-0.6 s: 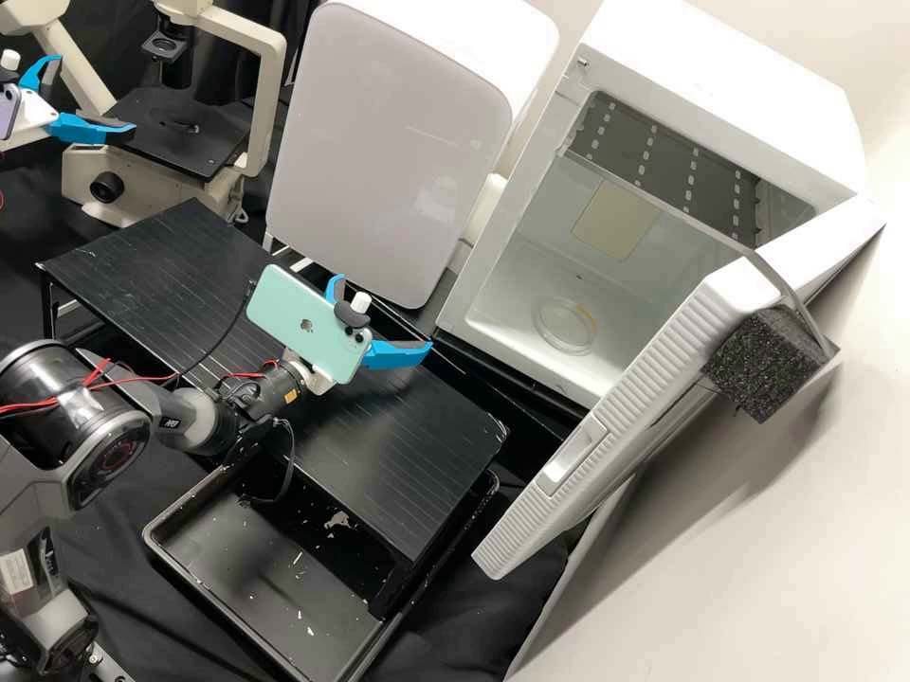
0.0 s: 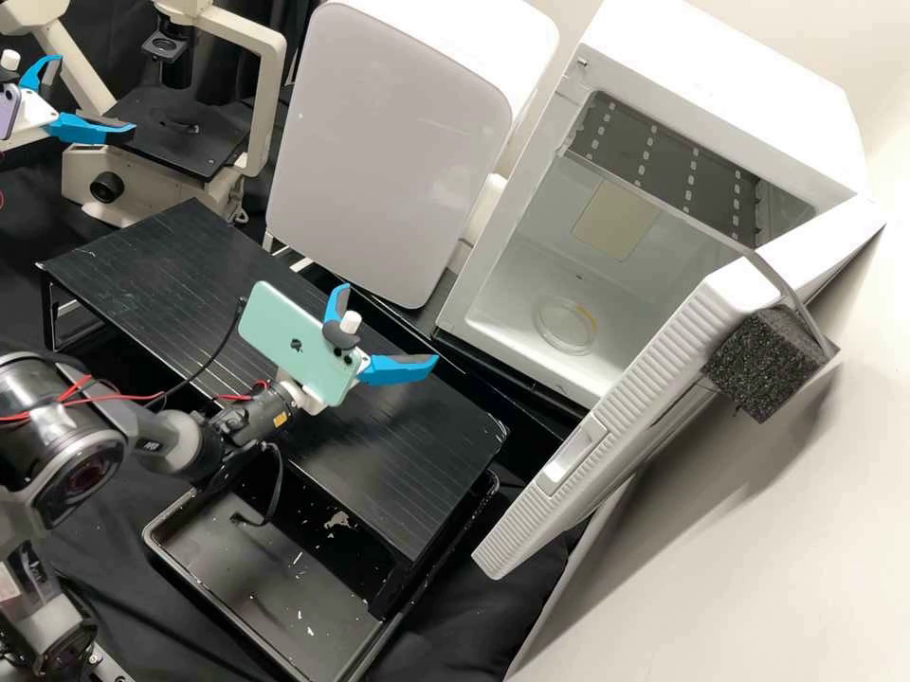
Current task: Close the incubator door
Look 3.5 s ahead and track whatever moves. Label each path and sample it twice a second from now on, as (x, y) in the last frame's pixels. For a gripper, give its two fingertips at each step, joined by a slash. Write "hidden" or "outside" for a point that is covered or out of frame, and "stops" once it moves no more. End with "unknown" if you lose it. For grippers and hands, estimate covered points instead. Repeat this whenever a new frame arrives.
white incubator door: (682, 377) (682, 377) (682, 377) (679, 372) (663, 349) (647, 326) (636, 293) (634, 274)
robot's right gripper: (437, 363)/(346, 286) (480, 463)/(417, 343) (505, 544)/(468, 403) (532, 585)/(504, 441) (531, 562)/(496, 416) (484, 455)/(413, 326) (449, 385)/(356, 272) (424, 341)/(324, 255)

